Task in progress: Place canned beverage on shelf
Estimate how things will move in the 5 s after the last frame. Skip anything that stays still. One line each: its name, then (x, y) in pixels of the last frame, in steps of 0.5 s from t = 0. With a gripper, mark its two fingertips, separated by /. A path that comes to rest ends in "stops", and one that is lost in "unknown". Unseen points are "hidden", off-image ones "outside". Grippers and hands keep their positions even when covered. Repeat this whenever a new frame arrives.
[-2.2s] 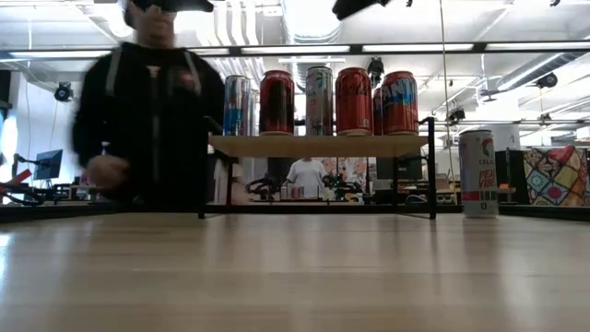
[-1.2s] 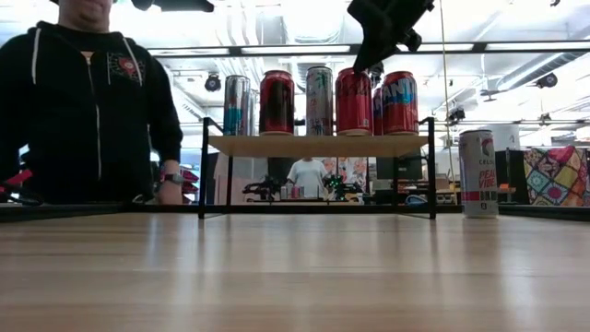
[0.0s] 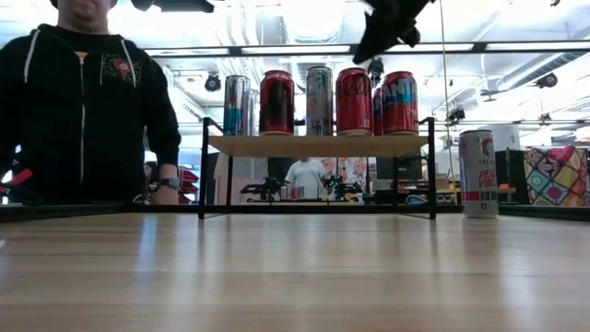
robot's left gripper: (212, 7)/outside (212, 7)/outside (212, 7)/outside (212, 7)/outside (215, 1)/outside outside (263, 54)/(283, 48) (266, 74)/(284, 69) (261, 48)/(278, 42) (230, 23)/(243, 14) (224, 18)/(235, 12)
robot's right gripper: (355, 63)/(355, 63) (344, 79)/(344, 79) (355, 82)/(355, 82) (357, 84)/(357, 84) (357, 40)/(357, 40) (373, 44)/(373, 44) (381, 43)/(381, 43) (380, 46)/(380, 46) (395, 41)/(395, 41) (421, 54)/(421, 54) (578, 24)/(578, 24)

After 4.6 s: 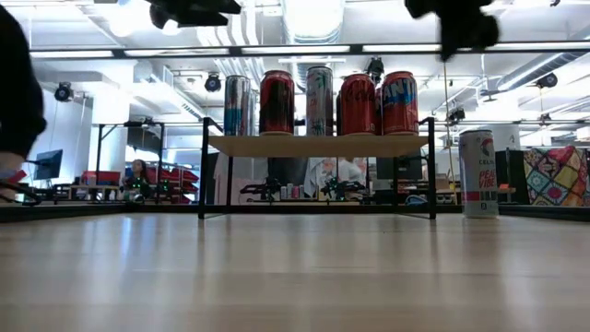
blue Red Bull can: hidden hidden hidden hidden hidden hidden hidden (494, 55) (407, 69) (352, 102) (330, 109)
robot's left gripper: (226, 20)/(238, 11) (225, 19)/(237, 13) (226, 21)/(238, 15) (226, 21)/(238, 15) (226, 21)/(238, 15) (226, 21)/(238, 15) (228, 22)/(238, 15) (231, 20)/(240, 10) (234, 19)/(241, 6) (257, 43)/(252, 21) (281, 106)/(286, 96)
robot's right gripper: (446, 59)/(446, 59) outside outside outside outside outside outside (512, 30)/(527, 54) (414, 54)/(414, 67) (357, 93)/(353, 98) (326, 101)/(325, 104)

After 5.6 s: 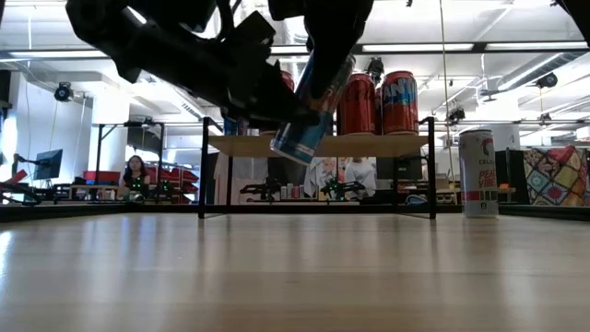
blue Red Bull can: (313, 107) (308, 107) (300, 126) (281, 82) (262, 38) (254, 17) (259, 22) (267, 23) (286, 27) (303, 38) (301, 42)
robot's left gripper: (304, 127)/(317, 123) (305, 133)/(313, 130) (295, 150)/(303, 149) (279, 95)/(281, 83) outside (267, 21)/(266, 2) (277, 27)/(277, 8) (276, 32)/(277, 6) (271, 23)/outside (263, 1)/outside (269, 1)/outside
robot's right gripper: (320, 96)/(320, 100) (317, 94)/(315, 100) (320, 88)/(317, 96) outside/(324, 4) outside outside outside outside outside (286, 6)/(290, 23) (285, 9)/(289, 25)

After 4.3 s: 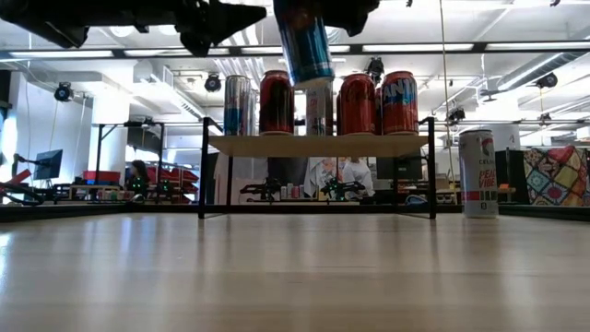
blue Red Bull can: (303, 36) (302, 40) (301, 43) (303, 46) (302, 51) (266, 59) (232, 64) (225, 71) (230, 83) (232, 94) (234, 98)
robot's left gripper: (264, 9)/outside outside (282, 3)/outside outside outside (278, 5)/outside (225, 25)/(238, 15) (227, 43)/(241, 34) (228, 56)/(243, 50) (230, 65)/(245, 60) (231, 74)/(247, 68)
robot's right gripper: (286, 1)/(290, 17) (286, 10)/(290, 26) (285, 8)/(289, 25) (286, 11)/(289, 27) (284, 5)/(289, 28) outside/(308, 26) outside/(320, 13) stops

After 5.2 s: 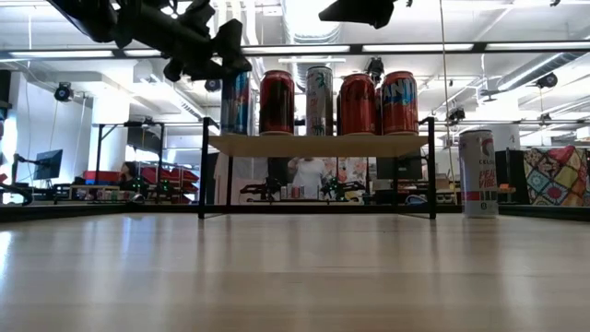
robot's left gripper: (231, 74)/(249, 68) (229, 70)/(247, 63) (222, 60)/(240, 53) (206, 40)/(222, 35) (212, 44)/(215, 43) (208, 82)/(208, 82) (211, 71)/(211, 71) (218, 54)/(218, 54) (238, 29)/(238, 29) (271, 33)/(271, 33) (296, 39)/(296, 39)
robot's right gripper: outside/(319, 16) outside/(320, 18) outside/(320, 18) outside (322, 4)/(328, 11) (333, 30)/(333, 30) (322, 37)/(322, 37) (309, 53)/(309, 53) (318, 57)/(318, 57) (338, 52)/(338, 52) (352, 50)/(352, 50)

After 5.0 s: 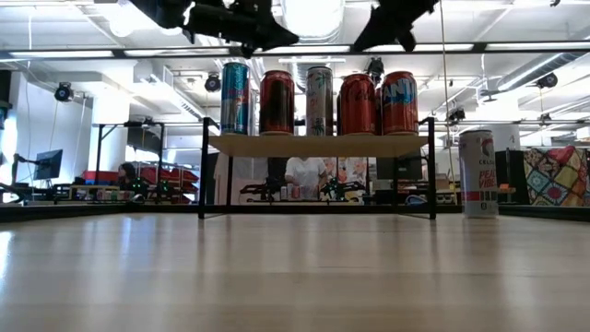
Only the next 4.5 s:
robot's left gripper: (296, 39)/(296, 39) (307, 55)/(307, 55) (308, 67)/(308, 67) (308, 69)/(308, 69) (308, 70)/(308, 70) (310, 68)/(310, 68) (309, 61)/(309, 61) (305, 61)/(305, 61) (304, 68)/(304, 68) (303, 68)/(303, 68)
robot's right gripper: (352, 50)/(352, 50) (336, 57)/(336, 57) (329, 66)/(329, 66) (327, 69)/(327, 69) (329, 71)/(329, 71) (329, 68)/(329, 68) (329, 65)/(329, 65) (328, 64)/(328, 64) (327, 69)/(327, 69) (329, 71)/(329, 71)

